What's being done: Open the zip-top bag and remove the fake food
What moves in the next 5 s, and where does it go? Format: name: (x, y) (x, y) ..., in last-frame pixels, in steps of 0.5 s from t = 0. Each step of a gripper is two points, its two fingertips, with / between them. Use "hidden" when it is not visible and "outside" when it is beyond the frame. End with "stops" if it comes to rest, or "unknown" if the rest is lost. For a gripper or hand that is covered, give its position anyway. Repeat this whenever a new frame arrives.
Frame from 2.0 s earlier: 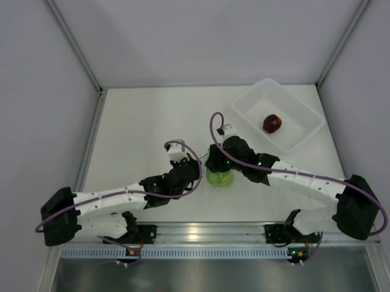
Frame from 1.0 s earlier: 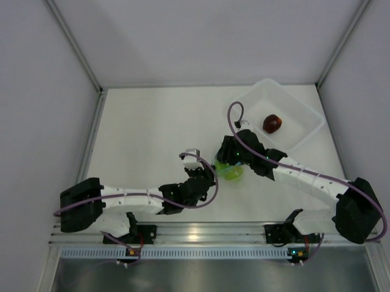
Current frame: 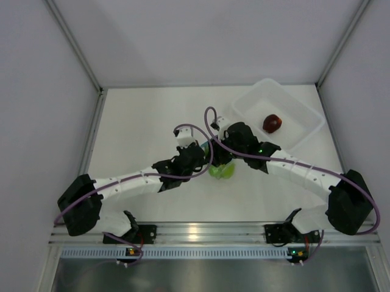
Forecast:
clear zip-top bag with blue seal: (219, 161) (216, 158) (211, 159) (210, 160) (214, 165) (219, 175) (220, 176) (222, 175) (225, 174) stops
green fake cucumber: (214, 162) (211, 160) (206, 163) (205, 164) (209, 169) (218, 180) (219, 181) (220, 182) (222, 182) (221, 181) (219, 177)
green fake apple: (226, 170) (224, 167) (219, 171) (218, 173) (222, 176) (229, 186) (230, 187) (229, 186) (231, 186) stops
robot's left gripper: (200, 151)/(200, 151) (197, 148)/(197, 148) (189, 147)/(189, 147) (187, 145)/(187, 145) (194, 150)/(194, 150) (186, 148)/(192, 149) (197, 151)/(206, 155) (202, 161)/(212, 167) (210, 160)/(212, 161) (207, 156)/(207, 156) (207, 154)/(207, 154)
robot's right gripper: (206, 160)/(213, 155) (205, 159)/(211, 153) (200, 160)/(207, 155) (198, 162)/(206, 157) (203, 166)/(210, 160) (210, 177)/(218, 171) (211, 179)/(219, 173) (211, 177)/(218, 172) (213, 178)/(220, 172) (212, 176)/(219, 170) (212, 175)/(219, 169)

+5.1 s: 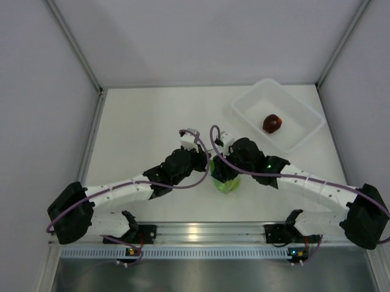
clear zip-top bag with blue seal: (224, 172) (225, 171) (226, 171) (225, 170) (224, 169) (228, 170) (228, 168) (224, 166) (222, 165) (225, 166) (227, 164)
green fake cucumber: (219, 176) (220, 175) (220, 175) (220, 174) (219, 172) (222, 172) (221, 171) (218, 170) (217, 169) (219, 169) (222, 165)
green fake apple: (231, 182) (234, 182) (236, 182) (236, 182) (235, 180) (239, 181) (238, 179) (234, 178) (232, 177) (234, 176) (236, 171)
robot's left gripper: (209, 154)/(209, 154) (212, 155)/(212, 155) (210, 156)/(210, 156) (207, 156)/(209, 156) (205, 154)/(205, 154) (208, 154)/(211, 154) (209, 156)/(211, 155) (202, 153)/(205, 153) (201, 153)/(203, 153) (202, 153)/(202, 153) (208, 160)/(208, 160)
robot's right gripper: (213, 174)/(220, 168) (214, 174)/(221, 168) (214, 175)/(219, 168) (214, 173)/(221, 167) (213, 170)/(219, 164) (216, 171)/(222, 165) (216, 171)/(222, 165) (212, 167)/(219, 162) (211, 168)/(218, 164) (211, 167)/(218, 163) (215, 152)/(224, 151)

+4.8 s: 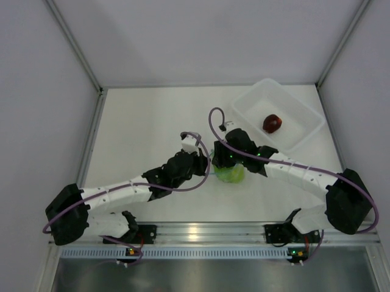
clear zip-top bag with blue seal: (227, 167) (227, 162) (229, 163) (230, 165) (229, 163) (228, 164) (231, 159) (232, 166) (233, 173) stops
green fake cucumber: (222, 168) (222, 162) (223, 162) (223, 164) (222, 163) (222, 164) (226, 161) (228, 168) (230, 175) hidden hidden
green fake apple: (236, 174) (236, 168) (237, 171) (236, 175) (237, 173) (237, 172) (239, 163) (241, 168) (244, 176) (247, 179) (245, 180)
robot's left gripper: (209, 159)/(209, 159) (210, 160)/(210, 160) (208, 158)/(208, 158) (210, 154)/(210, 154) (209, 149)/(209, 149) (208, 156)/(208, 156) (219, 164)/(219, 164) (219, 170)/(219, 170) (212, 175)/(212, 175) (211, 176)/(211, 176) (208, 177)/(208, 177)
robot's right gripper: (214, 161)/(222, 159) (215, 148)/(225, 148) (217, 155)/(226, 156) (217, 161)/(225, 159) (215, 160)/(222, 156) (216, 161)/(224, 158) (223, 149)/(232, 150) (221, 152)/(231, 153) (219, 166)/(230, 167) (215, 173)/(232, 173) (215, 183)/(229, 182)

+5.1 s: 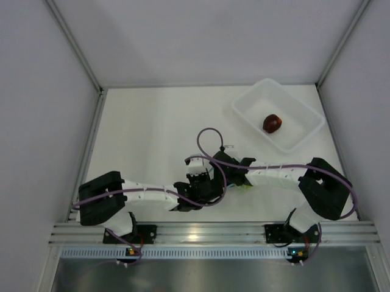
clear zip-top bag with blue seal: (233, 175) (225, 163) (224, 158) (223, 161) (217, 158) (214, 157) (217, 154) (221, 157) (225, 160) (220, 158) (202, 149)
green fake cucumber: hidden hidden hidden (211, 159) (207, 154) (205, 152) (209, 149) (213, 151) (216, 154) (212, 156) (211, 155)
green fake apple: (245, 179) hidden (233, 158) (233, 165) (227, 162) (221, 165) (225, 163) (229, 165) (233, 169) (228, 166) (213, 152)
robot's left gripper: (208, 178)/(208, 178) (206, 177)/(206, 177) (205, 173)/(205, 173) (201, 168)/(201, 168) (199, 158)/(199, 158) (194, 155)/(194, 155) (197, 158)/(197, 158) (207, 163)/(207, 163) (209, 165)/(209, 165) (205, 158)/(205, 158) (186, 154)/(186, 154)
robot's right gripper: (216, 183)/(227, 183) (212, 169)/(222, 169) (206, 167)/(216, 166) (207, 175)/(216, 174) (205, 170)/(211, 168) (198, 162)/(204, 164) (200, 157)/(207, 159) (205, 156)/(213, 158) (207, 159)/(213, 164) (206, 164)/(211, 167) (206, 171)/(210, 172)

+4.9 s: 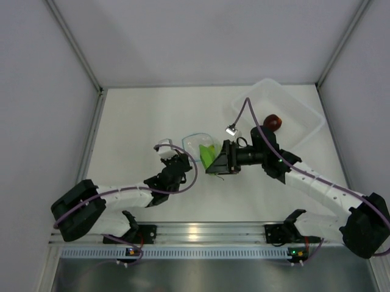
clear zip-top bag with blue seal: (202, 148) (201, 151) (201, 154) (205, 152) (205, 150) (207, 155) (219, 156) (222, 163) (224, 164) (224, 164) (229, 160)
green fake cucumber: (207, 158) (236, 133) (265, 109) (262, 109) (255, 112) stops
green fake apple: (213, 151) (212, 154) (211, 156) (209, 157) (199, 154) (196, 163) (211, 165) (214, 172) (216, 174) (216, 175) (227, 171)
robot's left gripper: (187, 153)/(187, 153) (184, 156)/(184, 156) (184, 158)/(184, 158) (187, 154)/(187, 154) (193, 141)/(193, 141) (202, 148)/(202, 148) (210, 147)/(210, 147) (215, 150)/(215, 150) (218, 152)/(218, 152) (220, 150)/(220, 150) (222, 146)/(222, 146)
robot's right gripper: (206, 171)/(210, 172) (230, 121)/(235, 122) (260, 107)/(269, 112) (257, 99)/(273, 109) (245, 103)/(259, 109) (223, 139)/(230, 138) (212, 156)/(218, 154) (218, 158)/(226, 157) (232, 149)/(240, 148) (215, 156)/(222, 156) (223, 160)/(231, 161)

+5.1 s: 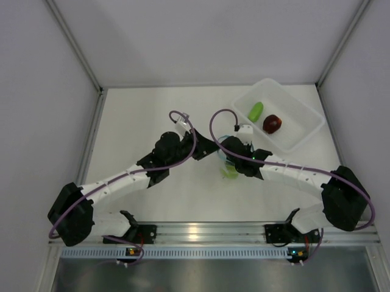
clear zip-top bag with blue seal: (230, 159) (233, 165) (237, 173) (238, 177) (234, 177) (229, 173) (224, 170) (225, 170) (225, 166) (214, 167) (205, 165)
green fake apple: (230, 170) (241, 178) (244, 183) (244, 186) (238, 185) (231, 177) (225, 170) (225, 170) hidden (210, 157) (207, 155)
robot's left gripper: (221, 145)/(221, 145) (215, 157)/(215, 157) (216, 166)/(216, 166) (217, 166)/(217, 166) (210, 160)/(210, 160) (187, 145)/(187, 145) (199, 160)/(199, 160) (201, 162)/(201, 162) (204, 162)/(204, 162) (190, 161)/(190, 161) (183, 161)/(183, 161)
robot's right gripper: (231, 155)/(239, 156) (227, 161)/(239, 159) (230, 171)/(246, 169) (232, 179)/(253, 176) (225, 176)/(246, 173) (202, 155)/(222, 150) (215, 171)/(234, 166) (215, 169)/(233, 166) (208, 156)/(226, 153) (200, 160)/(217, 157) (190, 153)/(203, 149)

